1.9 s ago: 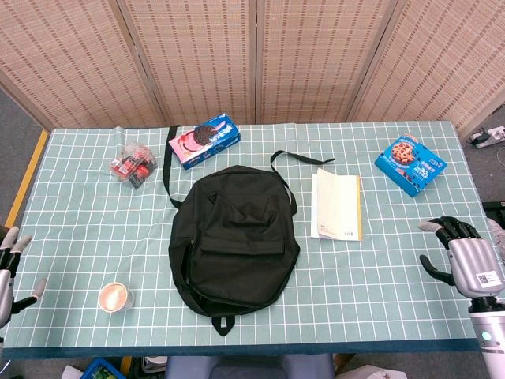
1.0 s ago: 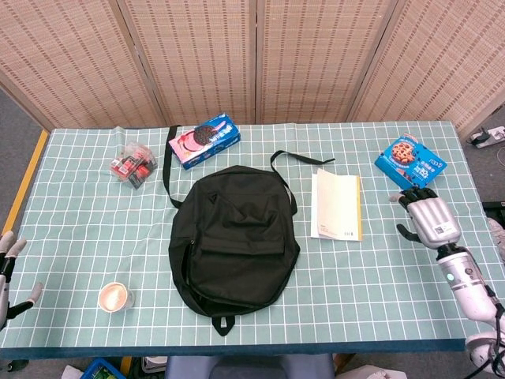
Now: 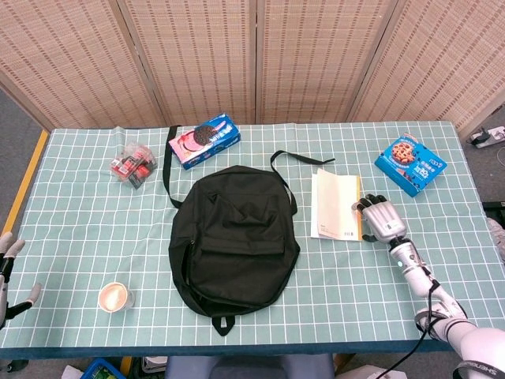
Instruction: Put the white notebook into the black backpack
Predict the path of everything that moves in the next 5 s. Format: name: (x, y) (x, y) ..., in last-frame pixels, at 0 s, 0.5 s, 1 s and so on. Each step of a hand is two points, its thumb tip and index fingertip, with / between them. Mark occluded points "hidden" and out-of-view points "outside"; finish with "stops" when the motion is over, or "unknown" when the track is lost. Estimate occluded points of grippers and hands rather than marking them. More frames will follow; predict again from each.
white notebook: (337, 206) (327, 201) (320, 195) (318, 195) (321, 208) (322, 212) (322, 211) (320, 208) (314, 201) (312, 195) (312, 186)
black backpack: (234, 241) (234, 241) (234, 241) (228, 239) (227, 239) (227, 239) (227, 239) (227, 239) stops
left hand: (39, 285)/(24, 241) (38, 285)/(23, 241) (38, 285)/(23, 241) (35, 286)/(19, 241) (35, 286)/(19, 242) (37, 286)/(20, 242) (35, 288)/(19, 244) (34, 289)/(18, 244) (33, 287)/(16, 243) (33, 284)/(16, 240) (40, 272)/(27, 227)
right hand: (364, 237)/(353, 207) (349, 234)/(339, 208) (342, 223)/(331, 203) (327, 223)/(322, 210) (312, 233)/(308, 220) (329, 236)/(319, 212) (334, 235)/(323, 209) (326, 231)/(316, 207) (319, 221)/(313, 203) (320, 217)/(315, 198) (325, 210)/(322, 191)

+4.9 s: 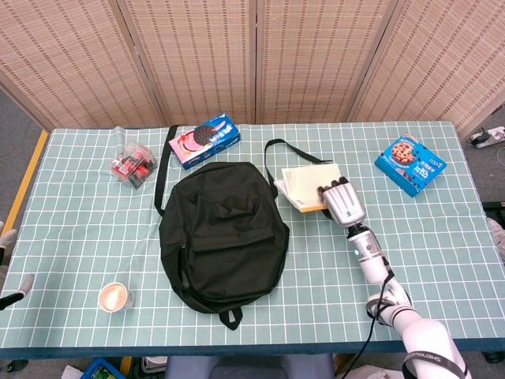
white notebook: (311, 187) (317, 179) (349, 168) (349, 171) (347, 174) (351, 174) (357, 171) (354, 173) (343, 185) (301, 240) (268, 270)
left hand: (32, 276)/(15, 231) (73, 253)/(75, 212) (142, 261)/(160, 228) (182, 276)/(207, 246) (185, 280)/(211, 247) (189, 288)/(219, 255) (200, 284)/(228, 254) (202, 266)/(225, 242) (201, 243)/(217, 225) (192, 208)/(194, 199) (188, 218)/(196, 208)
right hand: (324, 211)/(320, 192) (333, 205)/(331, 187) (366, 201)/(365, 180) (366, 203)/(365, 182) (364, 204)/(363, 184) (367, 205)/(366, 185) (372, 202)/(372, 183) (369, 205)/(370, 186) (362, 218)/(361, 198) (334, 271)/(325, 250) (305, 296)/(294, 277)

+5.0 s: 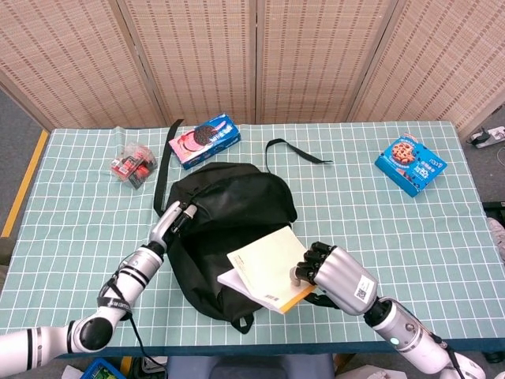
white notebook: (268, 270) (258, 284) (247, 282) (244, 271) (252, 256) (248, 246) (239, 242) (234, 239) (229, 240) (222, 240) (220, 241)
black backpack: (229, 239) (231, 249) (232, 253) (231, 251) (230, 243) (229, 239) (225, 235) (220, 230) (214, 229) (207, 228) (207, 231)
left hand: (188, 218)/(196, 208) (188, 220)/(196, 209) (187, 221)/(195, 211) (184, 221)/(190, 211) (176, 220)/(183, 209) (174, 223)/(181, 212) (167, 220)/(174, 210) (160, 218)/(166, 207) (154, 217)/(159, 206) (147, 215)/(152, 204) (150, 221)/(156, 210)
right hand: (305, 296)/(294, 277) (292, 307)/(281, 290) (276, 300)/(263, 284) (263, 287)/(250, 271) (269, 273)/(257, 255) (267, 262)/(256, 243) (258, 259)/(247, 240) (252, 257)/(241, 238) (250, 253)/(243, 236) (252, 246)/(243, 229) (300, 244)/(286, 214)

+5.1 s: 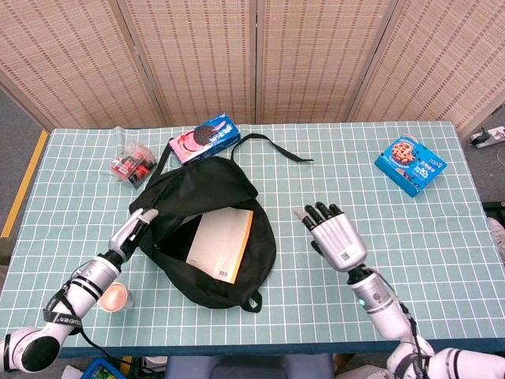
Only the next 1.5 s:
left hand: (151, 223)/(157, 212) (156, 228)/(158, 202) (135, 235)/(132, 198) (99, 241)/(93, 201)
right hand: (312, 243)/(297, 211) (345, 239)/(334, 206) (370, 240)/(365, 215) (380, 245)/(376, 234)

